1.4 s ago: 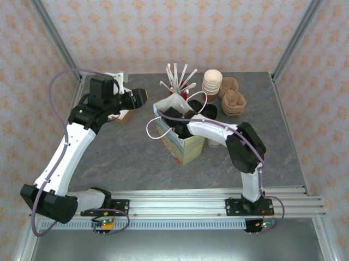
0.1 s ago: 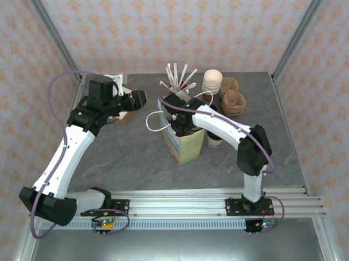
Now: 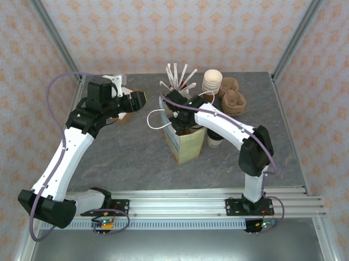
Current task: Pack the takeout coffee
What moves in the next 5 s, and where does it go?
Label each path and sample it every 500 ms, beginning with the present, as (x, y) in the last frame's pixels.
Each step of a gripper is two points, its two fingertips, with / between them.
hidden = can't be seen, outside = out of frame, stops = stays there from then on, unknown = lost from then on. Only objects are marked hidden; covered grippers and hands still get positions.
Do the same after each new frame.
robot's left gripper: (130, 98)/(144, 96) (130, 101)/(143, 99) (132, 102)/(145, 100) (140, 103)/(154, 103) (139, 101)/(152, 101) (138, 101)/(152, 101) (141, 104)/(155, 104) stops
robot's right gripper: (173, 129)/(188, 122) (171, 115)/(187, 108) (179, 98)/(197, 92) (227, 106)/(248, 107) (215, 126)/(233, 128) (209, 128)/(227, 128) (207, 130)/(226, 128) (209, 131)/(226, 129) stops

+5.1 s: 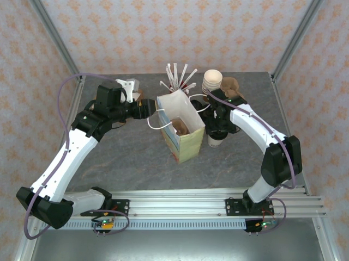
coffee cup with black lid: (217, 135) (217, 135) (217, 135) (217, 135) (217, 135) (217, 135) (217, 135) (221, 130) (225, 126) (229, 121) (227, 99)
robot's right gripper: (212, 131)/(227, 130) (212, 131)/(226, 130) (212, 131)/(226, 130) (212, 132)/(226, 130) (211, 132)/(226, 130) (211, 132)/(226, 130) (211, 132)/(226, 130) (211, 132)/(225, 130) (213, 131)/(226, 130) (225, 119)/(238, 119) (235, 94)/(250, 95)

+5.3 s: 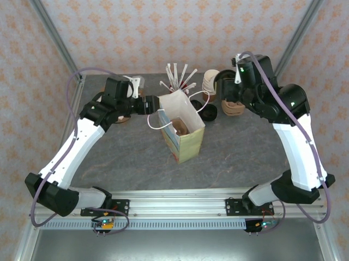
coffee cup with black lid: (225, 85) (193, 98) (186, 113) (189, 121) (189, 125) (190, 128) (190, 131) (189, 133) stops
robot's left gripper: (145, 102)/(158, 102) (151, 97)/(165, 98) (157, 96)/(167, 97) (161, 104)/(167, 105) (160, 104)/(168, 106) (159, 104)/(167, 105) stops
robot's right gripper: (222, 86)/(237, 84) (192, 98)/(206, 93) (186, 112)/(198, 107) (187, 119)/(199, 114) (186, 123)/(198, 117) (187, 127)/(198, 121) (187, 131)/(198, 124) (187, 133)/(198, 127) (186, 135)/(197, 129) stops

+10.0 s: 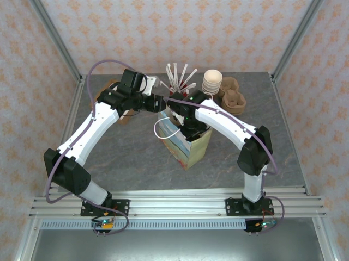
robot's right gripper: (186, 141)/(196, 135) (186, 141)/(196, 135) (187, 142)/(196, 136) (187, 141)/(196, 136) (184, 142)/(194, 137) (185, 141)/(192, 137) (183, 141)/(193, 135) (180, 141)/(194, 133) (179, 138)/(193, 129) (179, 133)/(194, 125) (179, 127)/(194, 119)

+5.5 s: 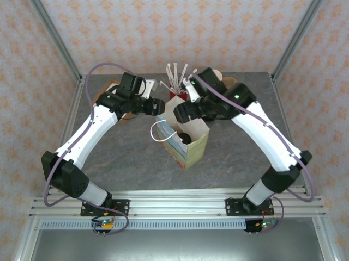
white wrapped straw: (187, 82) (187, 82) (187, 82) (187, 82) (187, 82) (187, 82) (186, 82) (186, 81) (186, 82) (185, 89) (184, 96)
robot's left gripper: (154, 106)/(164, 107) (149, 95)/(165, 97) (142, 82)/(160, 83) (121, 83)/(138, 80) (129, 87)/(143, 84) (128, 82)/(143, 78) (129, 84)/(143, 81) (129, 84)/(143, 81) (130, 85)/(145, 82) (129, 86)/(143, 83) (129, 90)/(143, 87)
robot's right gripper: (179, 114)/(196, 106) (196, 98)/(216, 92) (220, 86)/(243, 86) (223, 78)/(243, 83) (207, 69)/(217, 71) (194, 66)/(201, 68) (193, 69)/(198, 70) (194, 70)/(194, 70) (200, 60)/(200, 60) (219, 48)/(219, 48) (195, 79)/(196, 79)

